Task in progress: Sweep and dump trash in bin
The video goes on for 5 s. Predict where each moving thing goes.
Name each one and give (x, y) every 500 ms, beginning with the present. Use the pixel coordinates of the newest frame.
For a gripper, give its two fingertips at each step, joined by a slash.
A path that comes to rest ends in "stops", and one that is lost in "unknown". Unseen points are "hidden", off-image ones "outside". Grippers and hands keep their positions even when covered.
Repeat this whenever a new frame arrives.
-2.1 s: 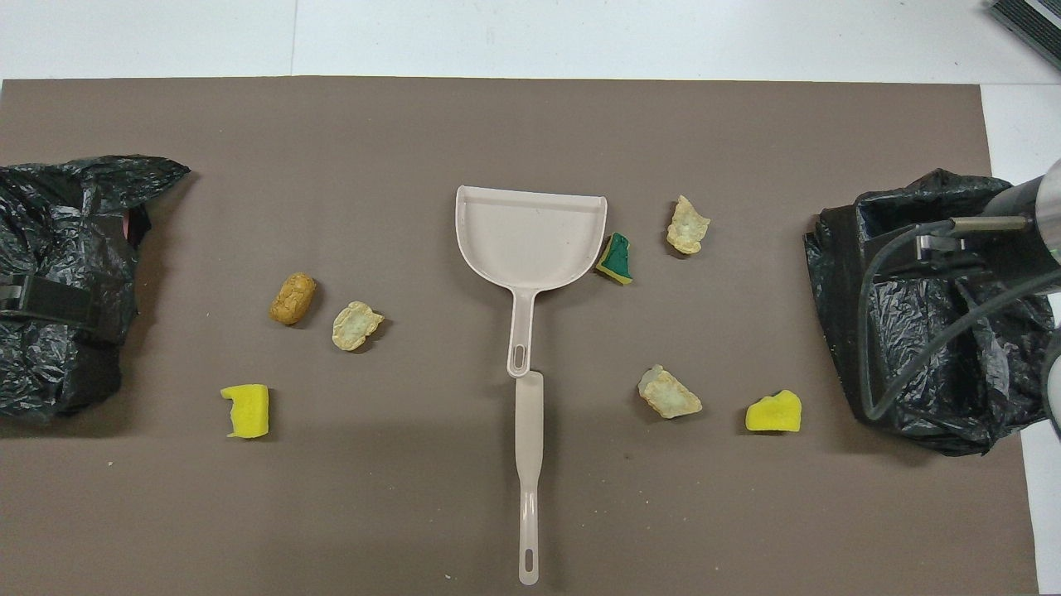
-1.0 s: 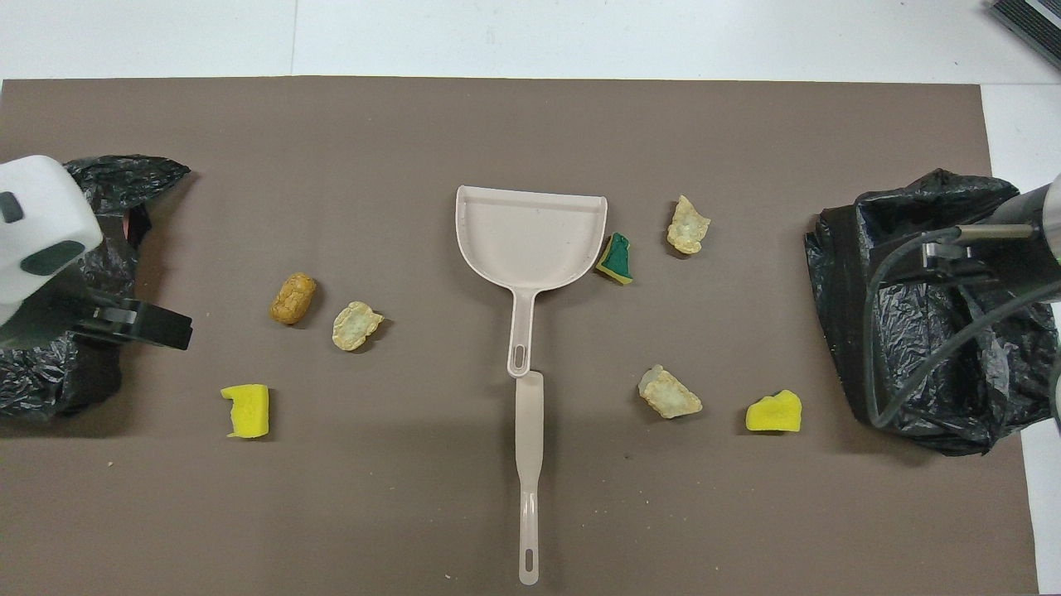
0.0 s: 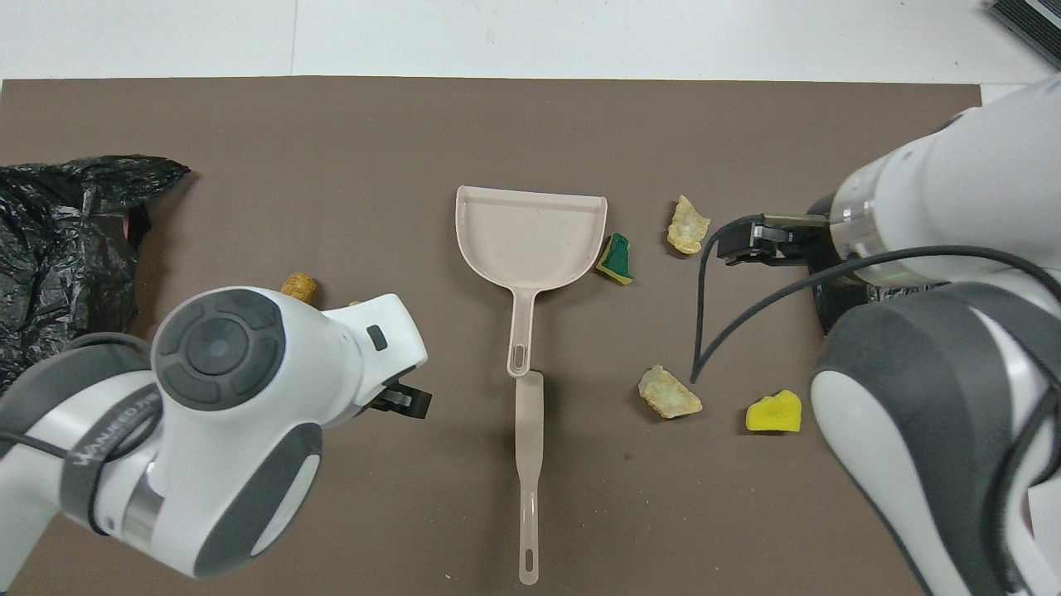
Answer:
beige dustpan: (529, 262) (529, 262) (529, 262) (529, 262) (529, 262) (524, 249) (523, 226) (533, 223) (551, 264) (561, 311) (550, 323)
beige hand brush: (529, 475) (529, 475) hidden hidden (529, 475) (523, 470) (489, 449) (407, 406) (290, 393) (217, 435) (226, 448)
robot's left gripper: (423, 410)/(354, 387) (493, 460)/(428, 439) (550, 510)/(486, 488) (551, 509)/(490, 490) (565, 528)/(504, 515) (540, 517)/(522, 513) (484, 480)/(466, 481) (376, 412)/(358, 419) (279, 425)/(260, 435) (237, 479)/(217, 490) (262, 471)/(244, 481)
robot's right gripper: (779, 266)/(695, 256) (638, 284)/(566, 275) (556, 301)/(492, 299) (550, 314)/(501, 313) (537, 316)/(517, 316) (539, 302)/(518, 303) (568, 281)/(548, 291) (614, 274)/(601, 292) (641, 278)/(638, 300) (619, 287)/(623, 308) (608, 295)/(611, 315)

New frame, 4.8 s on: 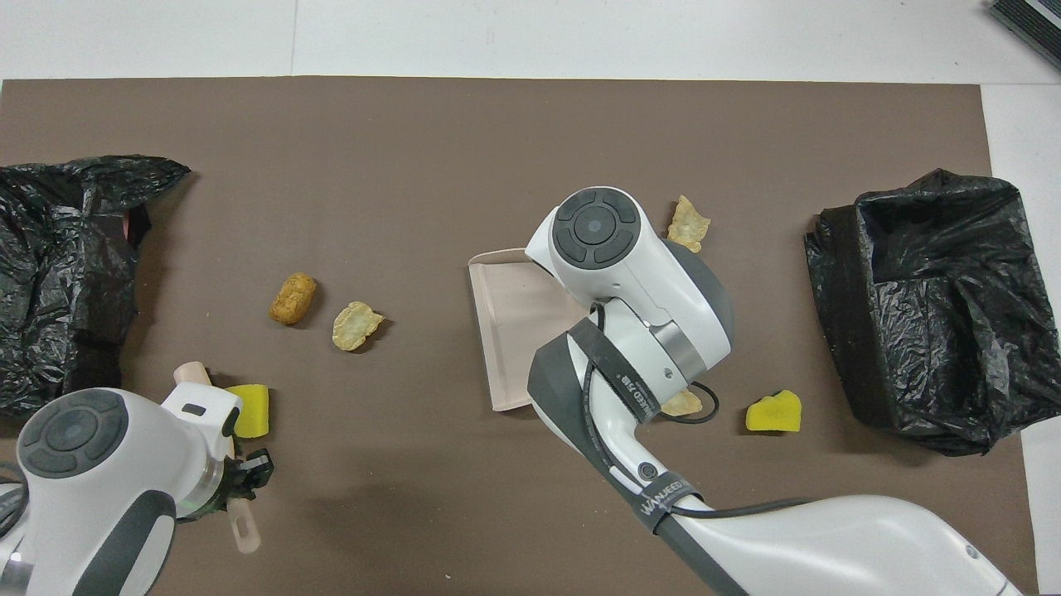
beige dustpan: (552, 324) (549, 320) (547, 315) (546, 312) (545, 310) (554, 298) (563, 278) (582, 255) (674, 232) (849, 258) (896, 273)
beige hand brush: (219, 455) (240, 432) (283, 369) (334, 346) (373, 340) (468, 346) (483, 356) (438, 374) (452, 435) (492, 499) (489, 503)
brown nugget: (293, 298) (296, 295) (317, 274) (363, 262) (403, 255) (470, 241) (511, 219) (531, 192) (619, 166) (784, 193) (833, 207)
pale oval bread piece: (356, 326) (357, 326) (358, 326) (394, 324) (431, 317) (525, 310) (577, 297) (592, 275) (687, 255) (859, 276) (908, 288)
yellow L-shaped sponge piece: (247, 411) (257, 394) (307, 338) (362, 316) (400, 310) (497, 307) (545, 300) (554, 284) (647, 265) (824, 293) (874, 306)
robot's left gripper: (250, 489)/(230, 499) (279, 432)/(261, 440) (298, 399)/(279, 401) (374, 382)/(356, 383) (479, 383)/(462, 383) (531, 396)/(514, 396) (517, 397)/(498, 400) (453, 423)/(434, 427) (478, 492)/(459, 495) (510, 544)/(492, 547) (505, 487)/(444, 504)
robot's right gripper: (612, 294)/(616, 315) (607, 295)/(610, 315) (607, 295)/(608, 315) (607, 294)/(607, 314) (613, 289)/(613, 310) (618, 284)/(617, 304) (625, 277)/(624, 297) (662, 243)/(661, 265) (783, 221)/(784, 245) (946, 234)/(951, 258) outside

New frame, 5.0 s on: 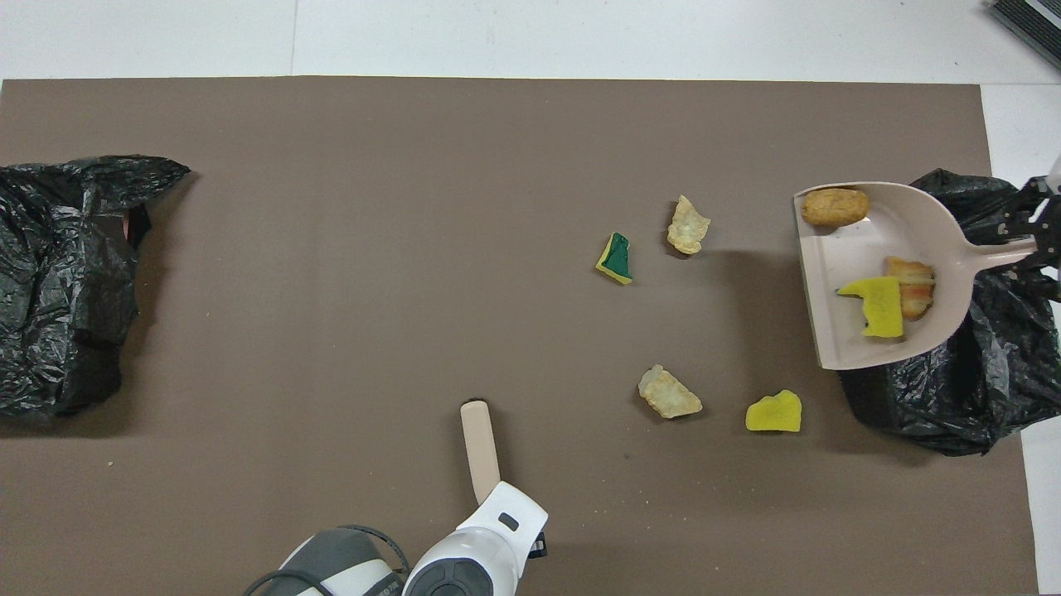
beige dustpan: (897, 273) (1011, 308) (1028, 343) (1025, 346) (1037, 320) (1015, 313) (886, 287) (798, 254) (659, 248) (551, 257) (487, 266)
brown nugget: (834, 207) (951, 243) (955, 285) (917, 304) (925, 301) (930, 303) hidden hidden (930, 303) stops
pale oval bread piece: (908, 288) (1036, 323) (1046, 354) (914, 358) (914, 358) (915, 358) hidden hidden (915, 358) stops
yellow L-shaped sponge piece: (875, 306) (994, 339) (1006, 372) (929, 387) (928, 388) (928, 389) hidden hidden (928, 389) stops
robot's left gripper: (504, 485)/(442, 502) (405, 383)/(341, 396) (294, 303)/(225, 306) (168, 284)/(91, 284) (124, 287)/(38, 293) stops
robot's right gripper: outside outside outside outside outside outside (993, 307)/(980, 332) (875, 324)/(850, 338) (708, 319)/(682, 325) (554, 305)/(530, 307) (496, 325)/(475, 328)

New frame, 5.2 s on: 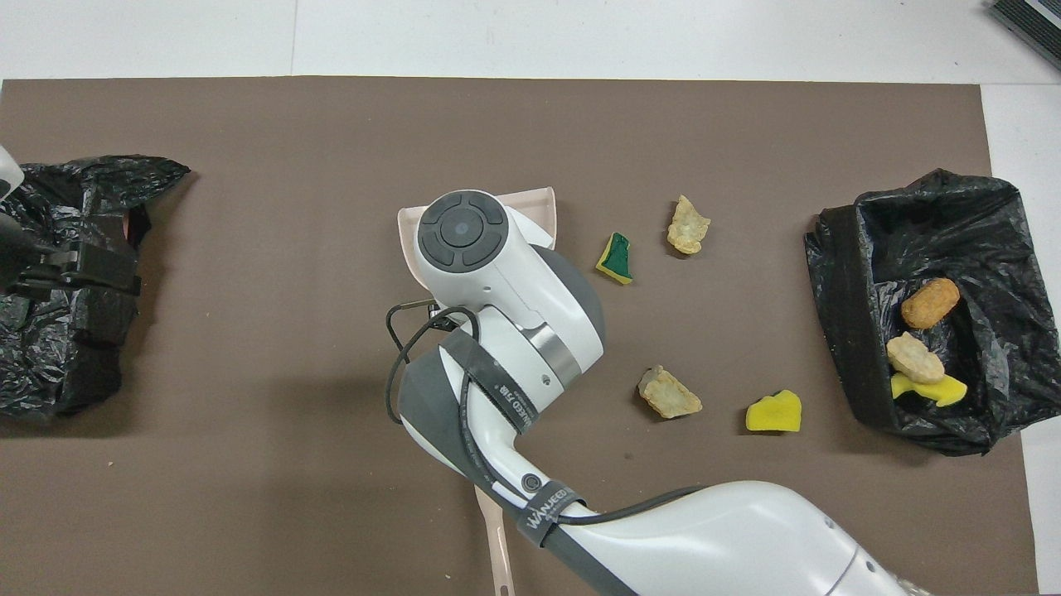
beige dustpan: (481, 270) (466, 272) (466, 272) (466, 272) (466, 272) (466, 272) (466, 272) (454, 247) (428, 209) (409, 225) (417, 256)
beige hand brush: (489, 505) (489, 505) (489, 505) (489, 505) (489, 505) (489, 505) (489, 505) (515, 502) (560, 494) (601, 460) (666, 444)
robot's left gripper: (136, 286)/(51, 290) (162, 287)/(80, 290) (251, 288)/(177, 283) (340, 279)/(274, 275) (420, 280)/(359, 279) (501, 317)/(439, 320) (492, 340)/(460, 342) (457, 314)/(437, 314) (389, 287)/(371, 278) (340, 288)/(327, 273) (330, 291)/(324, 271)
robot's right gripper: (485, 329)/(464, 332) (495, 313)/(461, 314) (513, 311)/(447, 314) (520, 416)/(450, 426) (534, 538)/(467, 550) (530, 566)/(466, 581) (519, 571)/(485, 579) (530, 594)/(512, 594) (566, 576)/(546, 574) (603, 534)/(583, 530) (660, 516)/(641, 511)

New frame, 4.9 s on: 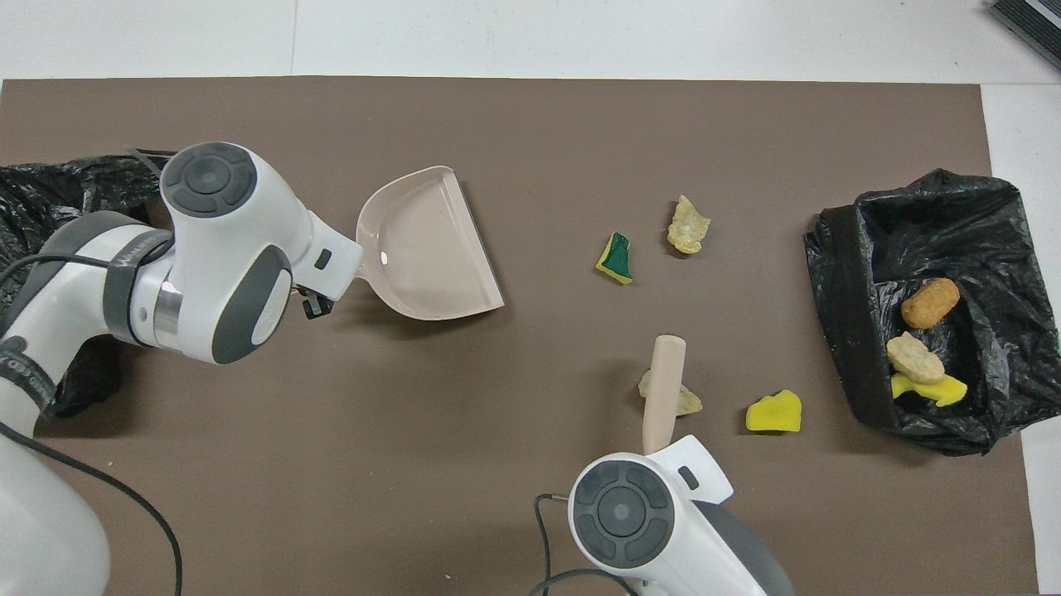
beige dustpan: (409, 250) (454, 301) (482, 345) (489, 349) (491, 346) (490, 345) (489, 344) (486, 339) (484, 334) (480, 321) (479, 317)
beige hand brush: (655, 447) (736, 444) (804, 462) (813, 491) (729, 466) (671, 429) (581, 376) (590, 307) (660, 268) (735, 239) (620, 282)
green and yellow sponge piece: (615, 258) (615, 258) (615, 258) (615, 258) (615, 258) (615, 258) (615, 258) (615, 258) (615, 258) (608, 262) (552, 285)
pale pointed bread piece: (688, 227) (688, 227) (688, 227) (688, 227) (688, 227) (688, 227) (688, 227) (688, 227) (688, 227) (674, 230) (570, 256)
pale wedge bread piece: (668, 392) (668, 392) (668, 392) (666, 394) (652, 403) (615, 405) (556, 402) (537, 371) (536, 362) (532, 337) (532, 334)
yellow sponge chunk: (774, 412) hidden hidden (764, 411) (697, 403) (636, 394) (547, 369) (505, 343) (503, 337) (495, 321) (493, 320)
robot's left gripper: (324, 289)/(317, 270) (374, 329)/(372, 309) (397, 367)/(395, 346) (403, 373)/(401, 353) stops
robot's right gripper: (652, 518)/(632, 514) (747, 503)/(726, 496) (802, 527)/(782, 521) (825, 569)/(804, 563) (725, 525)/(706, 521) (622, 456)/(604, 453) (557, 414)/(538, 411) (607, 362)/(589, 362) (764, 297)/(745, 302) (756, 290)/(738, 295) (636, 335)/(620, 341)

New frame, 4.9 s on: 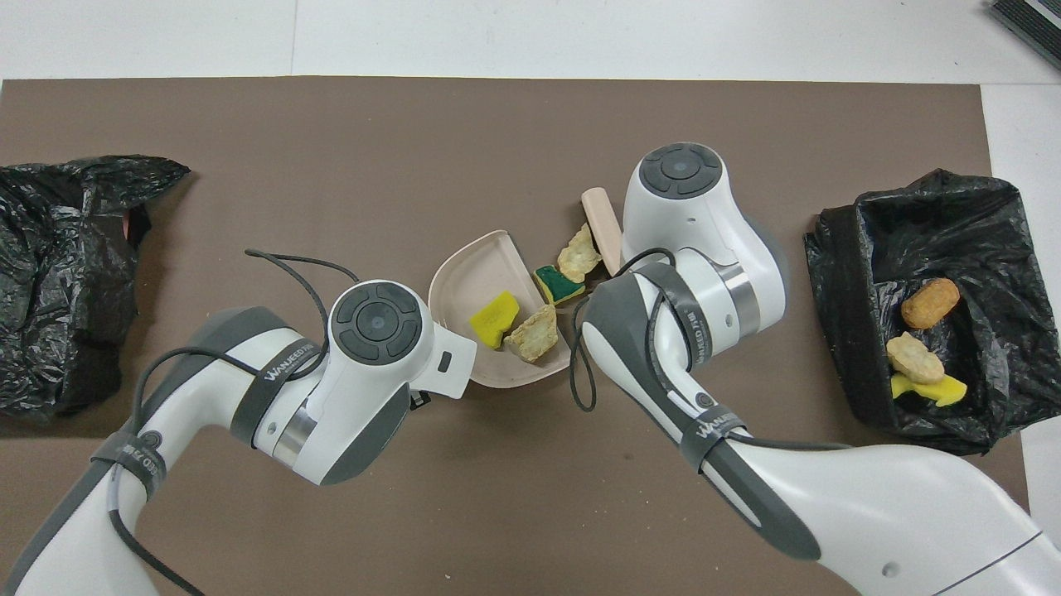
beige dustpan: (477, 320) (488, 302) (466, 280) (434, 258) (330, 234) (241, 236) (74, 292) (0, 318) (0, 310) hidden hidden
beige hand brush: (627, 280) (575, 299) (594, 314) (594, 346) (581, 414) (564, 446) (552, 469) (551, 481) stops
green and yellow sponge piece: (559, 285) (505, 291) (473, 273) (442, 254) (340, 229) (255, 232) (85, 284) (0, 311) hidden (5, 285) (3, 288)
pale pointed bread piece: (579, 255) (508, 264) (476, 242) (447, 220) (353, 196) (274, 198) (109, 250) (18, 275) (17, 270) (34, 280) (30, 286)
pale wedge bread piece: (532, 334) (534, 330) (514, 308) (480, 291) (372, 276) (282, 284) (106, 342) (9, 364) (3, 352) (14, 344) (9, 342)
yellow sponge chunk: (494, 320) (490, 327) (465, 307) (431, 287) (323, 264) (231, 265) (65, 322) hidden hidden hidden hidden
robot's left gripper: (406, 370)/(396, 352) (417, 357)/(408, 339) (400, 337)/(390, 320) (304, 288)/(297, 268) (184, 264)/(180, 242) (43, 278)/(44, 255) outside outside outside outside outside
robot's right gripper: (647, 330)/(631, 336) (595, 353)/(579, 359) (627, 366)/(608, 371) (607, 443)/(587, 444) (589, 502)/(570, 503) (560, 531)/(542, 531) (559, 539)/(541, 540) (566, 541)/(538, 542) (574, 519)/(528, 517) (645, 399)/(578, 388) (763, 314)/(688, 295)

